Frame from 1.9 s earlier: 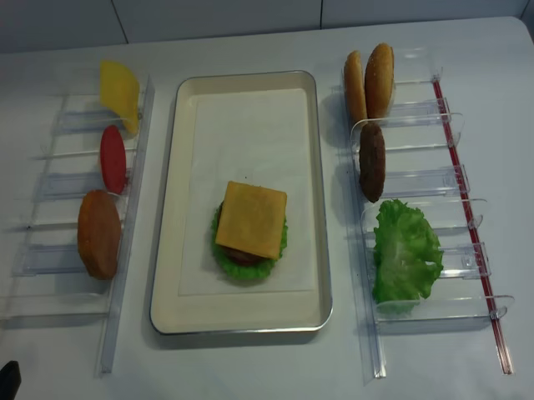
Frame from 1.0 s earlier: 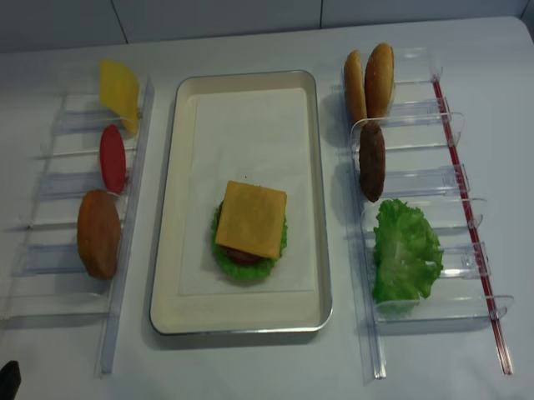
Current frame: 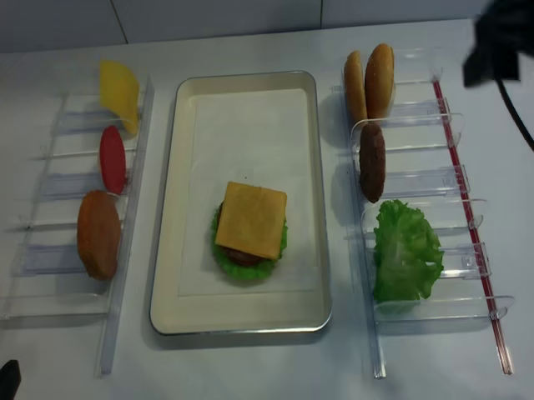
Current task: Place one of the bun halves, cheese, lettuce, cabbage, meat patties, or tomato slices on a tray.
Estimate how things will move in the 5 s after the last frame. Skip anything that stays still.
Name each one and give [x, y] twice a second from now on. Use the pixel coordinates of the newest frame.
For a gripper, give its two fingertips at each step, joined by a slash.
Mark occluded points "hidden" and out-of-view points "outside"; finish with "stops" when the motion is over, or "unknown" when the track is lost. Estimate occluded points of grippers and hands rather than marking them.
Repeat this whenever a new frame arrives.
sesame bun top: [355, 88] [355, 88] [355, 88] [355, 88] [355, 88] [356, 88] [353, 84] [312, 30] [293, 52] [270, 132] [252, 173]
right gripper: outside [369, 37]/[430, 27] [347, 59]/[393, 51] [333, 73]/[373, 67] [331, 80]/[369, 75] [335, 89]/[369, 85] [345, 85]/[367, 83] outside [285, 80]/[307, 83] [267, 118]/[284, 127] [252, 156]/[266, 168]

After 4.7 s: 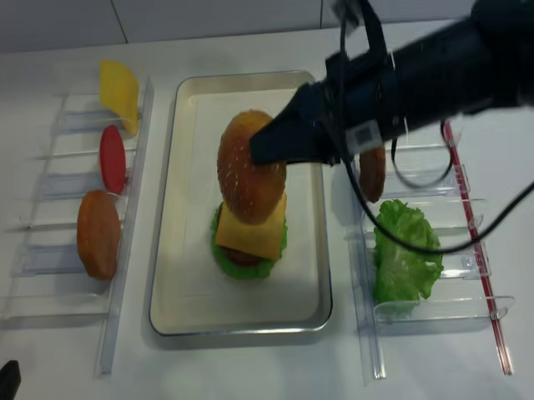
sesame bun top: [251, 167] [252, 178] [254, 189] [254, 198] [250, 201] [247, 204] [245, 207] [255, 205] [262, 206] stops
right gripper: [251, 151]/[265, 163] [253, 160]/[266, 173] [255, 169]/[267, 182] [256, 176]/[266, 190] [252, 179]/[262, 193] [248, 182]/[259, 197] [246, 184]/[257, 200] [256, 177]/[267, 197] [259, 176]/[272, 197] [255, 182]/[273, 202] [249, 188]/[271, 204]

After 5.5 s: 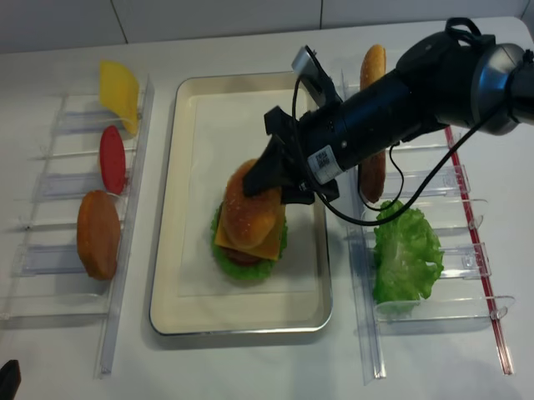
sesame bun top: [252, 204] [242, 197] [242, 199] [243, 204] [245, 208] [247, 211] [250, 212] stops
right gripper: [244, 187]/[264, 202] [236, 179]/[254, 194] [235, 182]/[254, 198] [238, 187]/[258, 202] [241, 192]/[261, 207] [245, 195]/[268, 208] [250, 194]/[277, 206] [255, 193]/[287, 204] [263, 186]/[297, 194] [253, 192]/[289, 197] [252, 191]/[289, 194]

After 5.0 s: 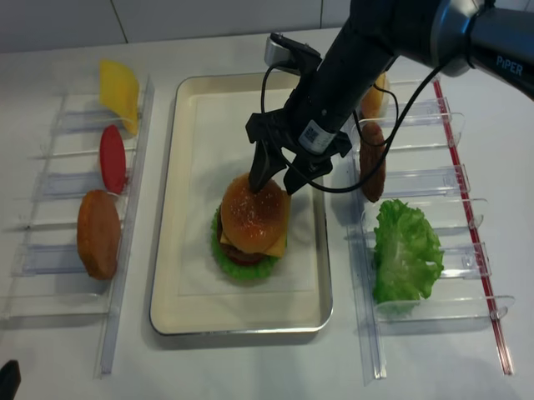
right gripper: [253, 191]/[290, 194] [249, 194]/[284, 197] [252, 180]/[288, 182] [262, 146]/[300, 142] [306, 72]/[347, 58] outside outside outside outside outside outside

